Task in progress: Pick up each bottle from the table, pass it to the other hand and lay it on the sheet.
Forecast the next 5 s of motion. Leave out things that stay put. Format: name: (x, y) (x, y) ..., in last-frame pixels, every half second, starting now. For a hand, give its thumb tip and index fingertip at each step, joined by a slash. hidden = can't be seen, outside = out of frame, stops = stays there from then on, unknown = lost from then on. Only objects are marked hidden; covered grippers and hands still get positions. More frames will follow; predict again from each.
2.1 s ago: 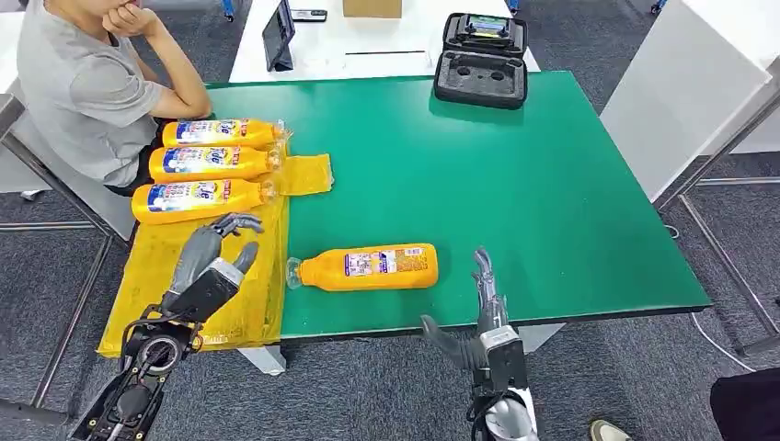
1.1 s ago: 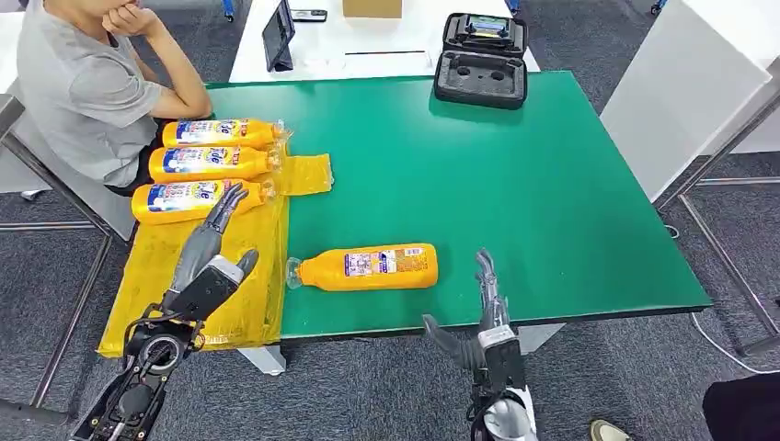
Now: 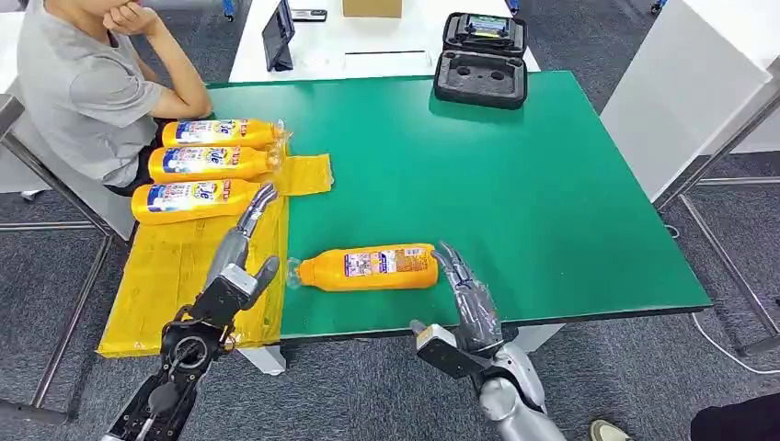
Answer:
left robot hand: (275, 258)/(275, 190) (280, 259)/(280, 192) (290, 257)/(291, 188) (295, 257)/(300, 189) (297, 258)/(303, 190) (297, 258)/(303, 190) (298, 258)/(304, 190) (299, 258)/(305, 187) (302, 257)/(309, 186) (306, 254)/(312, 182) (308, 251)/(314, 180)
right robot hand: (412, 323)/(434, 252) (413, 323)/(433, 253) (411, 318)/(418, 247) (407, 313)/(413, 244) (401, 308)/(406, 238) (401, 307)/(405, 240) (401, 307)/(402, 246) (401, 307)/(403, 248) (402, 310)/(403, 249) (399, 312)/(397, 252) (394, 311)/(390, 252)

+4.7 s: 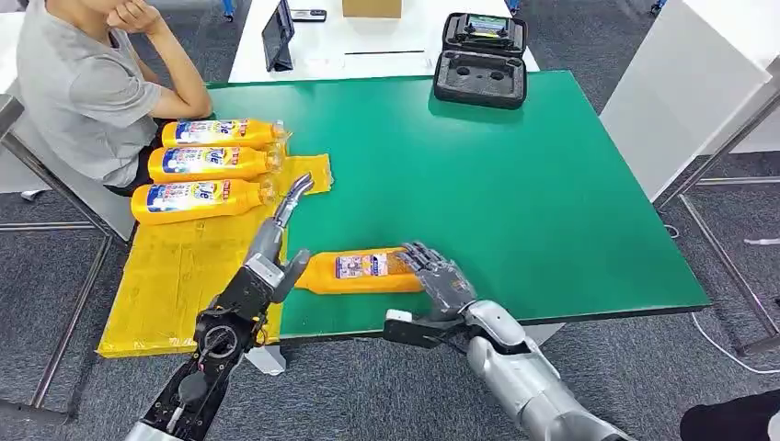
orange detergent bottle: (360, 272) (355, 273) (355, 273) (355, 273) (355, 273) (355, 273) (355, 272) (355, 272) (355, 271) (363, 264) (386, 238)
left robot hand: (307, 252)/(313, 180) (308, 250)/(314, 180) (310, 252)/(314, 183) (308, 255)/(313, 185) (309, 255)/(314, 186) (310, 256)/(314, 186) (310, 254)/(315, 185) (310, 252)/(316, 182) (311, 249)/(317, 180) (310, 249)/(316, 184) (297, 253)/(305, 195)
right robot hand: (397, 313)/(395, 253) (392, 309)/(388, 251) (394, 309)/(392, 246) (401, 307)/(397, 242) (399, 308)/(389, 244) (390, 310)/(380, 247) (386, 306)/(380, 247) (388, 298)/(384, 246) (392, 293)/(387, 245) (400, 288)/(395, 245) (412, 276)/(419, 232)

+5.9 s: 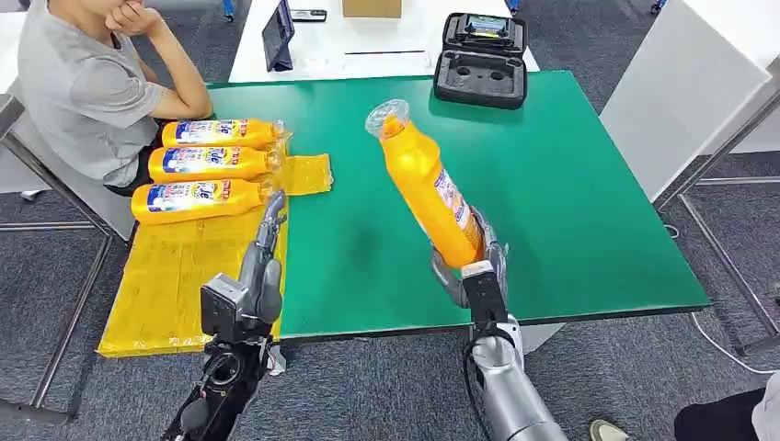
orange detergent bottle: (428, 190) (392, 203) (356, 216) (332, 223) (313, 228) (310, 235) (310, 243) (314, 246) (331, 234) (344, 222) (349, 219)
left robot hand: (275, 261)/(286, 214) (277, 259)/(290, 214) (278, 257)/(293, 214) (302, 264)/(297, 216) (342, 279)/(308, 217) (349, 283)/(316, 211) (347, 285)/(322, 204) (344, 286)/(324, 204) (328, 277)/(320, 220) (324, 268)/(323, 224) (350, 275)/(328, 220)
right robot hand: (434, 256)/(463, 208) (408, 266)/(434, 214) (383, 276)/(406, 219) (368, 283)/(384, 222) (355, 287)/(367, 223) (348, 293)/(357, 227) (342, 300)/(349, 231) (339, 302)/(346, 233) (345, 287)/(360, 228) (351, 279)/(372, 221) (354, 280)/(375, 219)

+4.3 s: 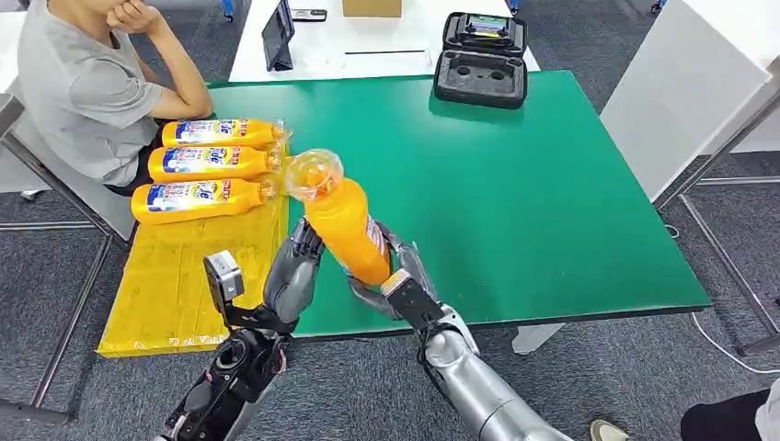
orange detergent bottle: (342, 223) (347, 220) (348, 219) (341, 221) (333, 221) (329, 222) (322, 226) (319, 227) (326, 230) (341, 239) (333, 233)
left robot hand: (314, 266)/(321, 225) (340, 272)/(326, 222) (358, 278)/(329, 220) (360, 280)/(327, 221) (356, 278)/(324, 221) (354, 276)/(322, 220) (352, 273)/(318, 221) (351, 269)/(317, 220) (355, 272)/(321, 224) (367, 283)/(331, 235) (358, 273)/(320, 227)
right robot hand: (350, 279)/(370, 222) (353, 280)/(374, 219) (355, 282)/(374, 220) (352, 286)/(370, 222) (345, 289)/(362, 222) (341, 291)/(358, 222) (339, 294)/(353, 222) (336, 294)/(351, 223) (337, 298)/(356, 227) (340, 311)/(367, 231) (337, 311)/(362, 230)

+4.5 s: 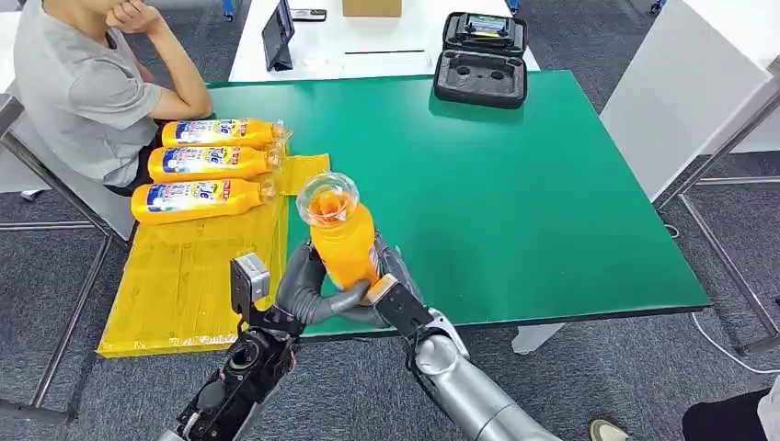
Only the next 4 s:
orange detergent bottle: (341, 239) (333, 233) (325, 227) (312, 218) (305, 218) (302, 222) (302, 225) (304, 229) (306, 231)
left robot hand: (367, 283)/(331, 235) (358, 273)/(320, 227) (349, 263)/(309, 220) (332, 254)/(292, 210) (318, 252)/(291, 201) (312, 253)/(292, 200) (308, 256)/(292, 204) (305, 260)/(296, 208) (303, 262)/(299, 210)

